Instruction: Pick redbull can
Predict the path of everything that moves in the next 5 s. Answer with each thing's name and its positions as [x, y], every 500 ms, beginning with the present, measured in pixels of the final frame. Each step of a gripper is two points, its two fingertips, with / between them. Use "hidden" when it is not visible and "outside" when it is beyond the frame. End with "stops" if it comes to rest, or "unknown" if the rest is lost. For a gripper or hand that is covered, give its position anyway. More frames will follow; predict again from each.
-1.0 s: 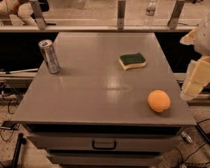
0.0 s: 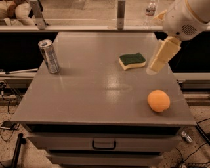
robot gripper: [150, 72]/[152, 20] [119, 61]/[123, 20] [107, 59]/[113, 21] [88, 70]/[90, 33] [70, 77]/[71, 40] [56, 82]/[56, 43] [47, 84]/[47, 45] [54, 78]/[56, 38] [57, 74]/[60, 35] [47, 74]/[48, 36] [43, 74]/[44, 36]

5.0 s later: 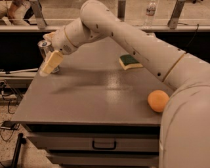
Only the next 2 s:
silver Red Bull can: [49, 57] [47, 58] [43, 60] [40, 58] [37, 52]
robot gripper: [43, 74]/[44, 36] [40, 71]/[42, 40] [36, 65]/[40, 47] [32, 62]/[37, 45] [29, 56]/[33, 37]

